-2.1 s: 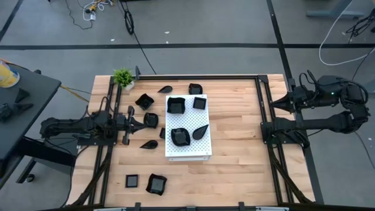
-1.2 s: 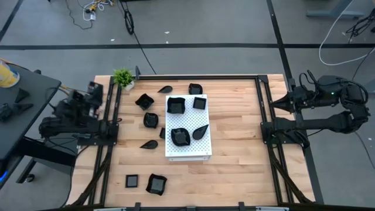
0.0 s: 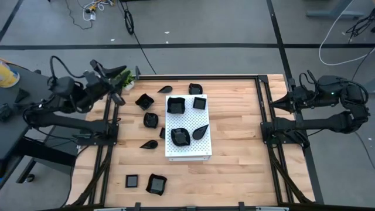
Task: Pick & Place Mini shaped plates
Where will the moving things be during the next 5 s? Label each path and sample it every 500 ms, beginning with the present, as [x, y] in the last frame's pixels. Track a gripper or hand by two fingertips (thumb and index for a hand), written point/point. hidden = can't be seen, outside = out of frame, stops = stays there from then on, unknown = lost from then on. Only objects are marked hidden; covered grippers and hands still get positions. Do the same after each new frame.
human hand: outside outside outside outside outside outside outside [114, 209]/[118, 197] [120, 207]/[125, 193] [124, 208]/[129, 194] [129, 209]/[136, 196]
robot's left gripper: [128, 66]/[131, 71] [132, 62]/[136, 69] [138, 60]/[142, 68] [145, 53]/[148, 61] [142, 47]/[146, 54] [149, 56]/[151, 62] [150, 64]/[152, 69] [151, 69]/[151, 73] [153, 73]/[153, 79] [155, 78]/[155, 84] [159, 83]/[158, 90]

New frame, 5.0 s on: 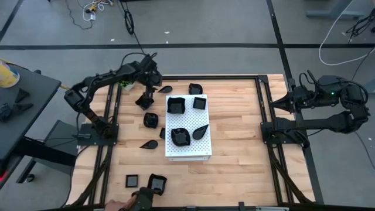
black teardrop mini plate: [166, 90] [166, 90] [166, 90] [166, 90] [166, 90] [165, 90] [164, 89] [163, 88] [163, 88] [162, 84] [166, 78]
human hand: [129, 209]/[136, 196] [132, 209]/[138, 198] [134, 209]/[140, 198] [137, 208]/[142, 196] [137, 207]/[143, 195] [137, 207]/[142, 195] [137, 207]/[141, 196] [136, 207]/[141, 197] [136, 207]/[141, 197] [134, 208]/[139, 197] outside
robot's left gripper: [159, 83]/[158, 90] [160, 86]/[159, 92] [161, 89]/[159, 95] [163, 89]/[161, 95] [163, 89]/[162, 95] [162, 89]/[161, 94] [162, 90]/[161, 93] [161, 90]/[161, 91] [160, 90]/[160, 90] [161, 86]/[161, 87] [162, 82]/[162, 82]

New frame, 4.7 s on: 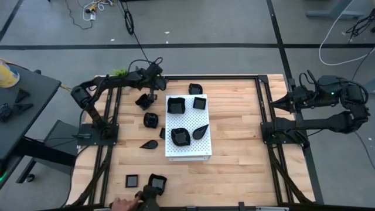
black teardrop mini plate: [162, 81] [168, 75] [174, 69] [184, 79] [191, 101] [198, 117] [202, 126] stops
robot's left gripper: [161, 84]/[161, 85] [163, 80]/[163, 80] [172, 72]/[172, 72] [183, 78]/[183, 78] [191, 100]/[190, 100] [195, 117]/[195, 118] [200, 123]/[200, 123] [200, 127]/[200, 127] [200, 123]/[200, 123] [201, 120]/[201, 120] [201, 119]/[201, 119]

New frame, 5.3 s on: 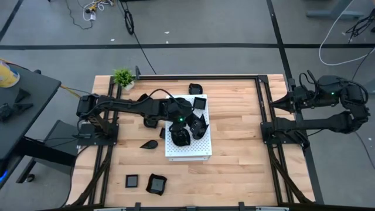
robot's left gripper: [201, 121]/[201, 121] [198, 125]/[198, 125] [198, 126]/[198, 126] [198, 128]/[198, 127] [198, 126]/[198, 126] [199, 127]/[198, 126] [200, 127]/[198, 125] [203, 122]/[201, 121] [200, 112]/[197, 114] [189, 90]/[188, 94] [165, 80]/[166, 85]

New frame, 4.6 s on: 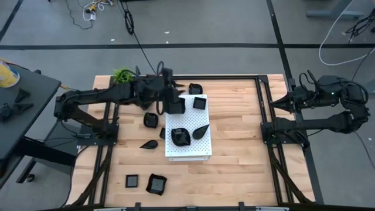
robot's left gripper: [184, 85]/[184, 90] [161, 79]/[162, 84] [147, 76]/[149, 80] [142, 84]/[144, 87] [138, 83]/[141, 86] [139, 93]/[141, 95] [138, 94]/[140, 97] [140, 93]/[142, 95] [138, 94]/[141, 96] [139, 96]/[143, 97] [136, 102]/[140, 103]

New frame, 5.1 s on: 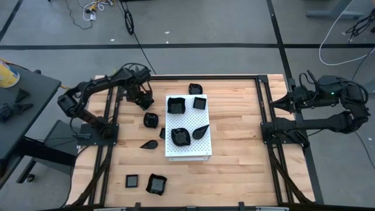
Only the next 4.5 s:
robot's left gripper: [136, 102]/[140, 102] [137, 112]/[141, 111] [141, 108]/[144, 106] [140, 108]/[143, 106] [141, 110]/[144, 108] [142, 108]/[145, 106] stops

